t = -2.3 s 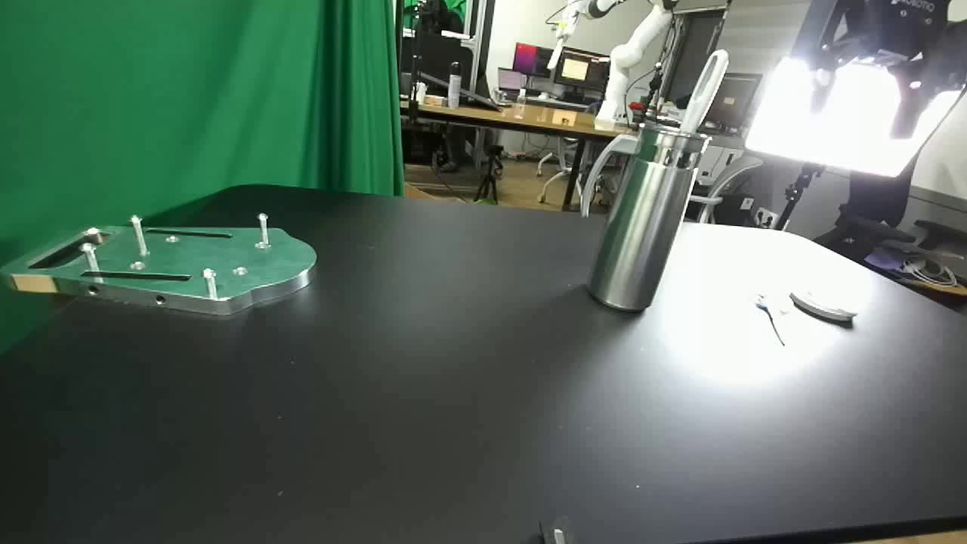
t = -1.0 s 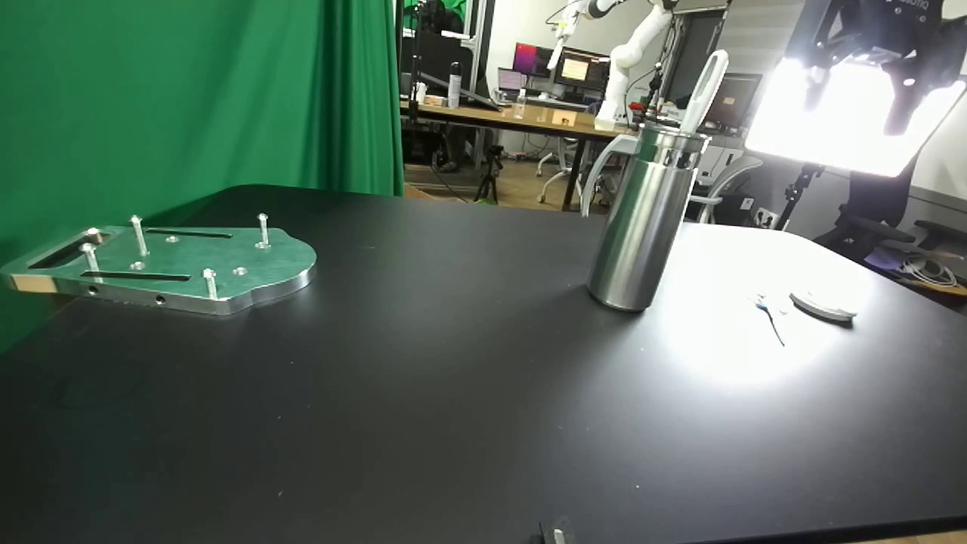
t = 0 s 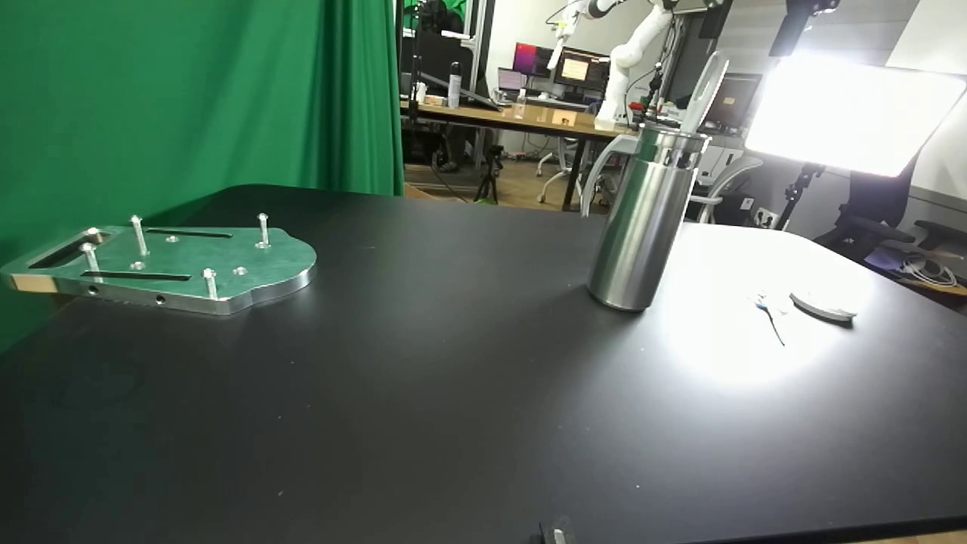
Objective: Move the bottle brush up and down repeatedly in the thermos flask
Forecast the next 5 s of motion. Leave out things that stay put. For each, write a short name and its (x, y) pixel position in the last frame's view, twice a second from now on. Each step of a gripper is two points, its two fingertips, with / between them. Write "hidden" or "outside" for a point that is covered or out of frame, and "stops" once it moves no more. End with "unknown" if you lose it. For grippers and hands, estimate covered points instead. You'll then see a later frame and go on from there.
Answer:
stainless steel thermos flask: (645, 216) (645, 216) (645, 216) (645, 216) (646, 215) (648, 214) (650, 213) (655, 213) (667, 213) stops
white bottle brush: (674, 160) (674, 160) (674, 160) (676, 158) (686, 135) (700, 103) (708, 90) (700, 135) (698, 169) (697, 162) (707, 121)
gripper: (773, 57)/(709, 40) (735, 93)/(686, 83) (712, 106)/(696, 103) (709, 103)/(700, 101) (726, 79)/(717, 77) (764, 11)/(754, 8) outside (772, 62)/(762, 60) (744, 113)/(734, 112) (740, 110)/(730, 109) (775, 41)/(764, 39)

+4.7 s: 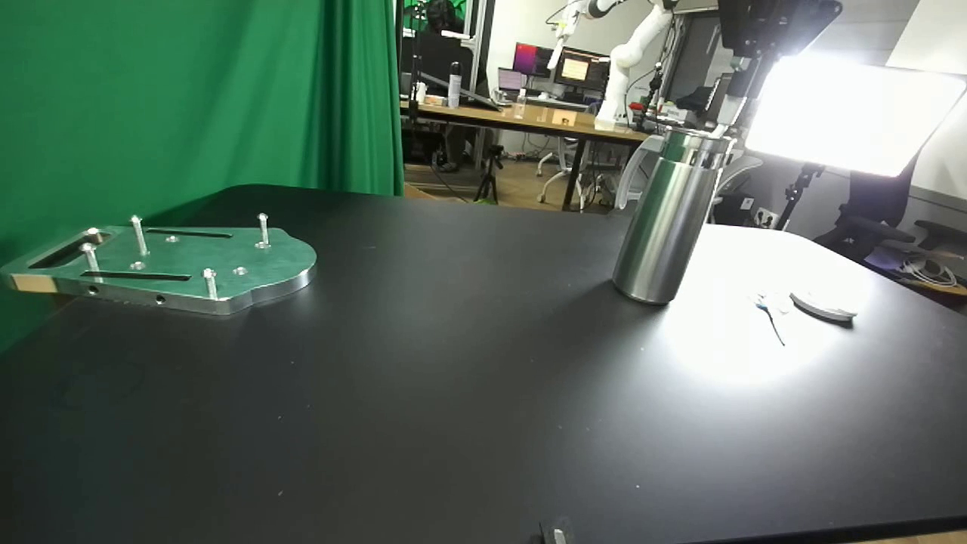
white bottle brush: (697, 160) (713, 101) (721, 83) (699, 139) (692, 142) (687, 131) (685, 128) (686, 135) (689, 148) (694, 158) (697, 135)
gripper: (745, 95)/(735, 94) (793, 14)/(782, 12) outside (768, 63)/(758, 61) (743, 107)/(734, 106) (737, 87)/(728, 86) (766, 24)/(757, 22) (769, 23)/(759, 21) (741, 86)/(732, 85) (725, 108)/(716, 107) (737, 78)/(728, 77)

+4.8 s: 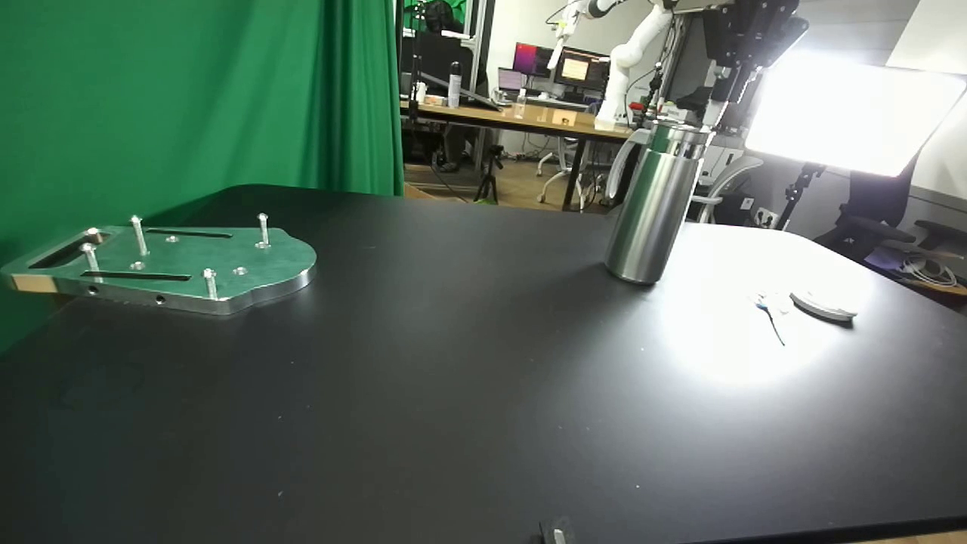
white bottle brush: (694, 156) (703, 104) (714, 61) (710, 82) (697, 133) (696, 158) (701, 161) (698, 163) (694, 164) (694, 144) (696, 114)
gripper: (726, 101)/(718, 100) (764, 32)/(755, 30) outside outside (760, 59)/(751, 57) (742, 96)/(734, 94) (743, 95)/(735, 93) (734, 110)/(725, 108) (722, 111)/(714, 109) (728, 92)/(720, 91) (758, 32)/(749, 30)

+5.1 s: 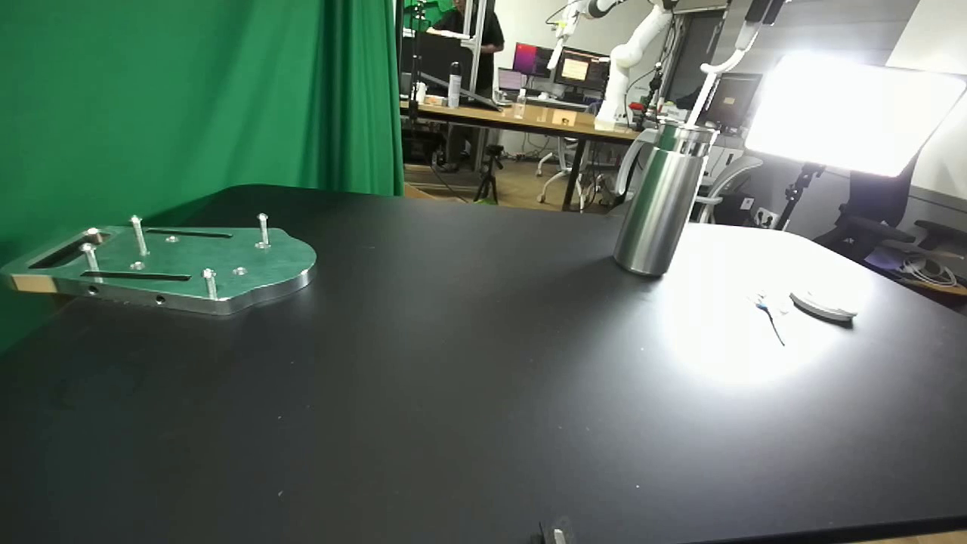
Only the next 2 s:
white bottle brush: (700, 103) (685, 124) (679, 147) (679, 162) (675, 165)
gripper: (762, 22)/(753, 20) (751, 34)/(742, 32) (724, 79)/(716, 77) (709, 108)/(702, 107) (714, 108)/(696, 105)

